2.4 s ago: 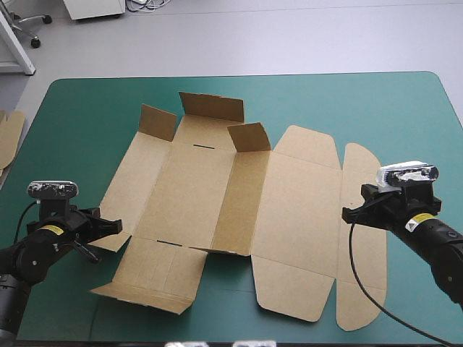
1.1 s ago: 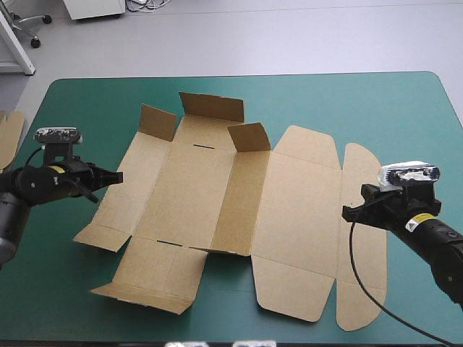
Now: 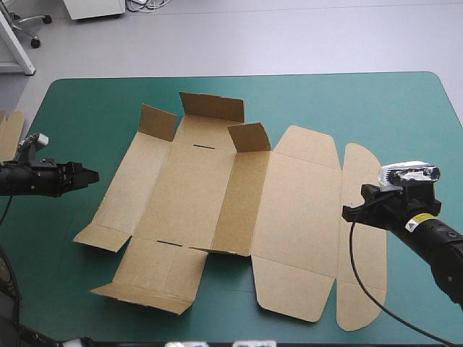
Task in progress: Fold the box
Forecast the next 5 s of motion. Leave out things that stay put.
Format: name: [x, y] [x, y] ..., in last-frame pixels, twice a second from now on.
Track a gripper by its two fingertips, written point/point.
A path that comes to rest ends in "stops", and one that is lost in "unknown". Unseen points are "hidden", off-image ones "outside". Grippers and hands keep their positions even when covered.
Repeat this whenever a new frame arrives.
brown cardboard box: [234, 210] [234, 210] [234, 210] [235, 210] [246, 210] [256, 210] [261, 210] [237, 207] [216, 207] [214, 212] [226, 216]
left gripper: [99, 175]/[98, 180] [106, 180]/[98, 190] [114, 185]/[97, 199] [129, 191]/[113, 204] [141, 198]/[126, 209] [152, 201]/[139, 210] [154, 204]/[147, 209] [134, 193]/[130, 197] [118, 179]/[114, 181] [122, 169]/[118, 169] [141, 164]/[136, 163]
right gripper: [342, 215]/[343, 208] [342, 214]/[343, 207] [342, 213]/[343, 207] [342, 213]/[343, 207] [343, 214]/[344, 207] [344, 214]/[344, 207] [344, 214]/[344, 207] [342, 214]/[343, 207] [338, 212]/[339, 206] [333, 210]/[334, 204] [333, 209]/[334, 203]

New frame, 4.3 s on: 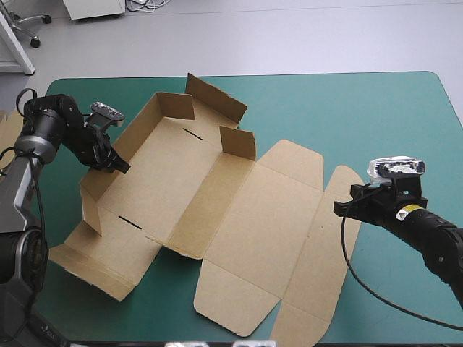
brown cardboard box: [209, 210] [221, 214] [232, 218] [240, 220] [237, 212] [235, 220] [233, 231] [231, 240] stops
left gripper: [114, 171]/[110, 171] [133, 166]/[128, 166] [151, 161]/[147, 160] [165, 158]/[160, 156] [159, 159]/[156, 157] [165, 160]/[162, 157] [172, 161]/[171, 156] [178, 162]/[178, 156] [178, 164]/[178, 158] stops
right gripper: [333, 210]/[334, 204] [333, 210]/[334, 203] [333, 209]/[334, 202] [333, 208]/[333, 201] [333, 207]/[333, 200] [332, 207]/[333, 201] [331, 208]/[332, 201] [329, 202]/[329, 195] [322, 169]/[323, 163] [316, 137]/[316, 131] [313, 121]/[313, 115]

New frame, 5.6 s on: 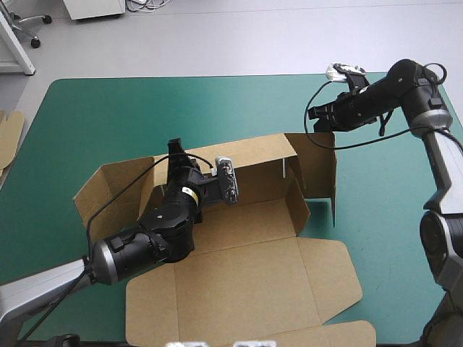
brown cardboard box: [230, 242] [229, 243] [228, 243] [227, 243] [227, 243] [227, 243] [226, 243] [226, 241] [229, 238] [232, 235] [233, 233]
left gripper: [179, 166]/[179, 160] [179, 166]/[179, 160] [179, 166]/[179, 160] [179, 166]/[179, 160] [179, 166]/[179, 160] [179, 166]/[179, 160] [179, 166]/[179, 160] [187, 164]/[187, 158] [190, 160]/[189, 154] [192, 157]/[191, 151] [191, 156]/[190, 150]
right gripper: [314, 130]/[314, 125] [311, 155]/[311, 149] [307, 177]/[307, 171] [300, 190]/[301, 184] [292, 192]/[297, 184] [284, 194]/[289, 186] [270, 205]/[279, 194] [272, 200]/[279, 191] [274, 194]/[281, 185] [275, 187]/[282, 180] [274, 179]/[281, 173]

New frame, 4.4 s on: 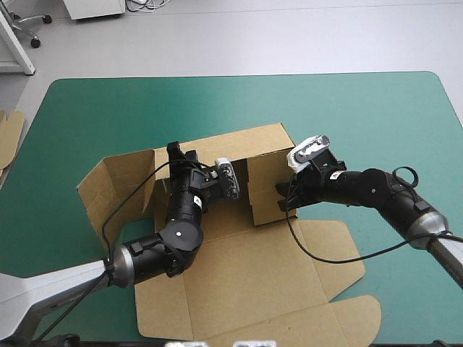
brown cardboard box: [231, 236] [233, 233] [232, 229] [231, 227] [230, 227] [228, 227] [225, 227] [224, 230] [225, 241] stops
left gripper: [192, 157]/[191, 151] [191, 156]/[190, 150] [188, 155]/[187, 149] [186, 155]/[185, 149] [186, 157]/[185, 151] [184, 158]/[183, 152] [181, 159]/[180, 153] [180, 161]/[179, 155] [186, 164]/[186, 159] stops
right gripper: [276, 188]/[282, 181] [274, 180]/[281, 174] [268, 172]/[275, 166] [263, 166]/[271, 161] [261, 163]/[269, 159] [262, 163]/[269, 158] [263, 163]/[269, 158] [268, 167]/[274, 162] [289, 183]/[295, 179] [302, 174]/[314, 154] [316, 126]/[320, 114]

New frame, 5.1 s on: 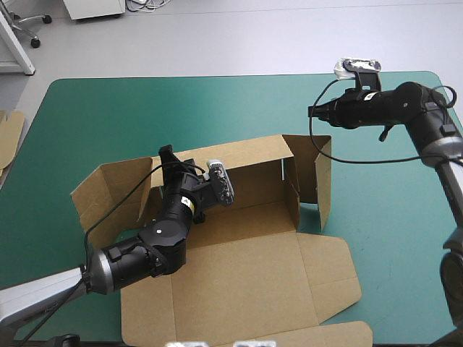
right gripper: [318, 119]/[320, 109] [319, 138]/[320, 131] [316, 162]/[316, 157] [309, 185]/[311, 179] [298, 191]/[307, 180] [285, 194]/[299, 179] [281, 193]/[296, 178] [275, 190]/[289, 177] [269, 185]/[282, 175] [269, 176]/[280, 169] [265, 170]/[273, 166]

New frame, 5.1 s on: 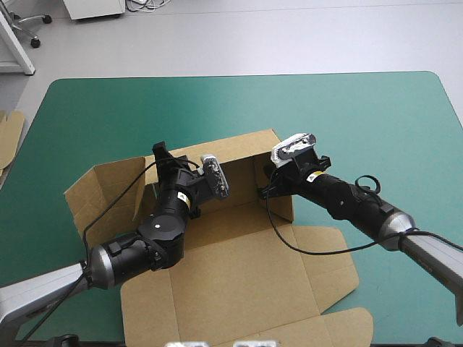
brown cardboard box: [221, 239] [220, 239] [219, 239] [219, 238] [221, 238] [224, 236] [255, 228] [255, 228] [248, 232] [247, 233] [252, 238]
left gripper: [182, 162]/[182, 156] [181, 162]/[180, 155] [187, 177]/[187, 156] [183, 152]/[185, 125] [147, 129]/[149, 109] [74, 122]/[74, 115] [77, 132]/[77, 125] [84, 129]/[84, 123] [88, 130]/[88, 124] stops
right gripper: [264, 170]/[273, 166] [271, 165]/[276, 162] [271, 165]/[276, 162] [271, 163]/[276, 160] [272, 161]/[278, 158] [281, 160]/[286, 158] [312, 147]/[318, 144] [299, 146]/[304, 143] [288, 157]/[293, 154] [283, 161]/[288, 158] [277, 144]/[290, 141]

